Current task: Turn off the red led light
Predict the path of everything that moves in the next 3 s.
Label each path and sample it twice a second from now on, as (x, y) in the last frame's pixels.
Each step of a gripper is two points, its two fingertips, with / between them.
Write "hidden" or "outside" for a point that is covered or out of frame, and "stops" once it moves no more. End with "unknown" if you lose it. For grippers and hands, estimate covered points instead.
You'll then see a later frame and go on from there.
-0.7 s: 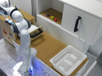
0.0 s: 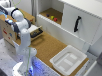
gripper: (6, 15)/(6, 15) (7, 16)/(7, 16) (7, 16)/(7, 16) (5, 13)/(5, 13) (9, 12)/(7, 12) (14, 13)/(8, 13) (18, 15)/(12, 14)

